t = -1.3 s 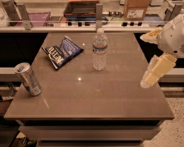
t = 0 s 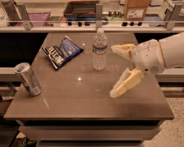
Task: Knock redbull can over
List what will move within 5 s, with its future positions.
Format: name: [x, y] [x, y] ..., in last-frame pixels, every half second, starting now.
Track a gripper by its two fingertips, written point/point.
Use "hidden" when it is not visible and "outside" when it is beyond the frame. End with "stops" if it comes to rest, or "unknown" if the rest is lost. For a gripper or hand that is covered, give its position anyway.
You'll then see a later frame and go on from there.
robot gripper: [111, 96]/[111, 47] [103, 93]/[108, 47] [101, 92]/[105, 46] [95, 91]/[97, 44] [82, 90]/[87, 44] [69, 89]/[77, 45] [55, 89]/[68, 47] [43, 88]/[58, 48] [33, 87]/[50, 49] [28, 85]/[45, 48] [22, 85]/[39, 49]

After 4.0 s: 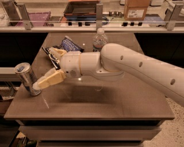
silver Red Bull can: [28, 80] [28, 80] [28, 80] [28, 80] [28, 80] [28, 79] [28, 78] [28, 77] [29, 75] [32, 73] [40, 70]
robot gripper: [33, 87]/[50, 49] [28, 85]/[45, 48] [22, 85]/[39, 49] [18, 86]/[34, 53] [13, 88]/[29, 56] [13, 84]/[26, 58] [13, 80]/[24, 61] [13, 77]/[23, 62] [15, 75]/[24, 60] [18, 73]/[28, 58] [24, 69]/[34, 55]

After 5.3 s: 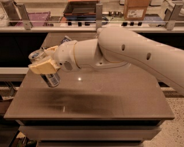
silver Red Bull can: [45, 69] [53, 66] [57, 69] [58, 74] [57, 79] [58, 78] [61, 79] [63, 82] [62, 84] [61, 86] [59, 87]
robot gripper: [29, 66]/[39, 53] [37, 63]/[47, 50] [41, 65]/[51, 53] [42, 70]/[51, 58] [40, 76]/[48, 63] [40, 77]/[48, 64] [44, 80]/[50, 67] [46, 84]/[52, 71] [45, 88]/[50, 74] [44, 91]/[49, 78] [43, 93]/[48, 80]

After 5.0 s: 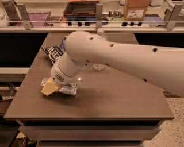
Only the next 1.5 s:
silver Red Bull can: [59, 87] [59, 86] [58, 88] [57, 91]
robot gripper: [43, 93]/[48, 80] [43, 92]/[48, 80] [39, 98]/[50, 76] [36, 103]/[53, 72]

